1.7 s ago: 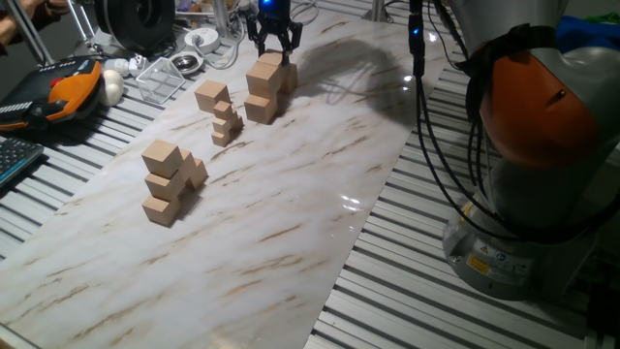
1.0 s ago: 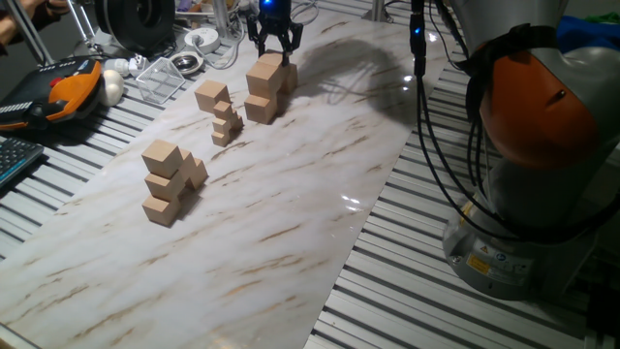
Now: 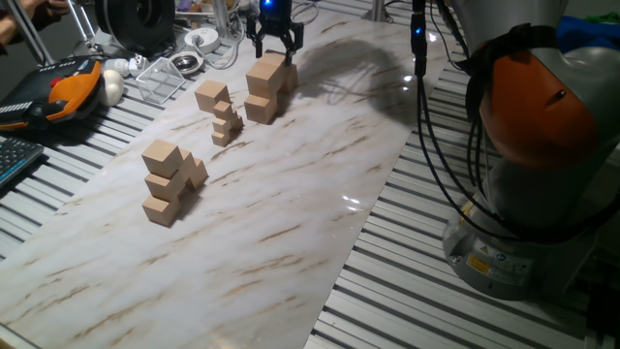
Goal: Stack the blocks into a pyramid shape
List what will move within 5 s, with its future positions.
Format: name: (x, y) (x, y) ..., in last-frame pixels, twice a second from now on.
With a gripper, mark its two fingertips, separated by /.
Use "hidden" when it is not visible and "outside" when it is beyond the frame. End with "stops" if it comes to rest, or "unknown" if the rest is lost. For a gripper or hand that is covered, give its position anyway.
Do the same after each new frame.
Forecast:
gripper: (260, 58)/(285, 65) (257, 53)/(286, 61) (250, 43)/(279, 50) (237, 38)/(262, 46) (226, 42)/(252, 52) (221, 50)/(243, 60) (221, 51)/(243, 59) (223, 54)/(242, 58) (228, 54)/(240, 54) (233, 54)/(233, 54) (233, 55)/(233, 55)

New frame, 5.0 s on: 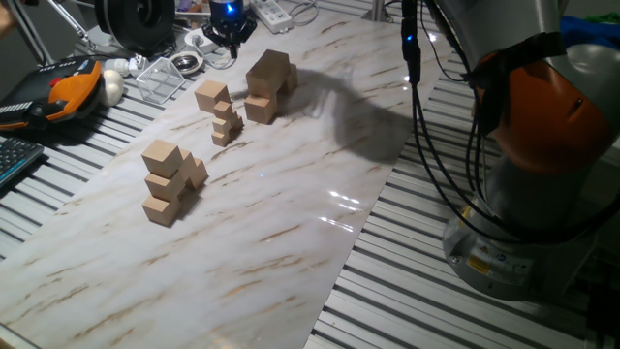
gripper: (233, 55)/(233, 55) (233, 56)/(233, 56) (232, 56)/(232, 56) (232, 57)/(232, 57) (232, 57)/(232, 57) (231, 57)/(231, 57) (221, 61)/(221, 61) (216, 66)/(218, 65) (207, 75)/(214, 64) (201, 82)/(217, 65) (200, 87)/(217, 69)

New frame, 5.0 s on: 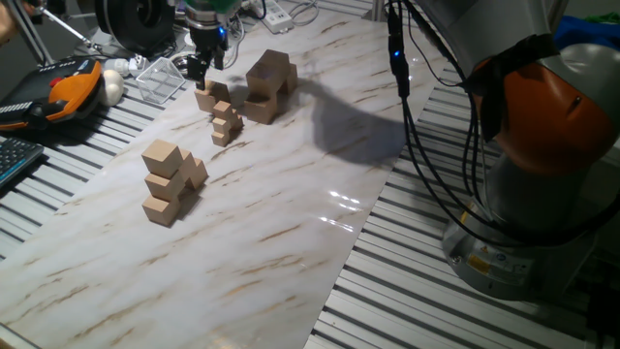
large wooden cube: (212, 97) (212, 97) (212, 97) (212, 97) (213, 97) (213, 89) (217, 71) (225, 55) (232, 43) (239, 34) (244, 33)
gripper: (200, 87)/(217, 69) (201, 94)/(218, 75) (202, 101)/(219, 82) (201, 100)/(218, 82) (203, 99)/(216, 85) (204, 96)/(214, 84) (205, 72)/(217, 62) (215, 51)/(227, 42) (223, 34)/(235, 24) (231, 33)/(242, 22) (235, 33)/(247, 22)

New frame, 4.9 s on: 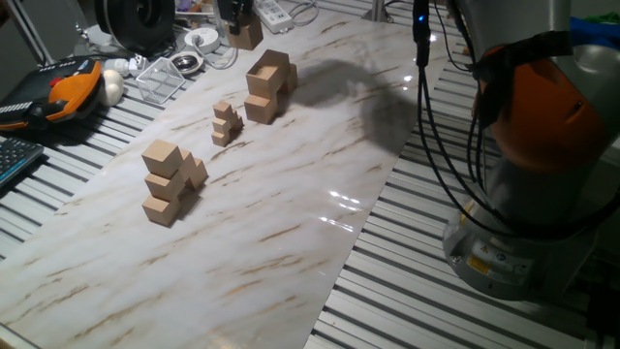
large wooden cube: (244, 33) (244, 33) (244, 33) (243, 34) (248, 35) (255, 36) (261, 38) (260, 43) (261, 46) stops
gripper: (235, 33)/(247, 22) (235, 33)/(247, 22) (235, 33)/(247, 23) (235, 34)/(246, 22) (235, 33)/(247, 23) (246, 28)/(257, 18) (254, 40)/(263, 28) (252, 44)/(262, 32) (253, 47)/(263, 35) stops

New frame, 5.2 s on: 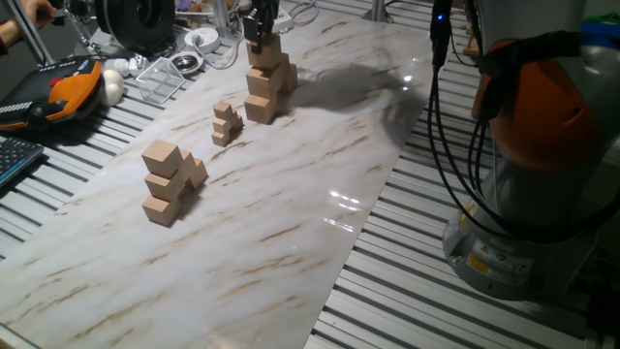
gripper: (256, 51)/(266, 40) (257, 52)/(267, 41) (257, 54)/(267, 43) (257, 53)/(268, 43) (258, 55)/(268, 44) (258, 55)/(268, 44) (256, 56)/(270, 42) (250, 41)/(268, 24) (247, 29)/(262, 15) (249, 23)/(257, 15) (251, 17)/(252, 16)

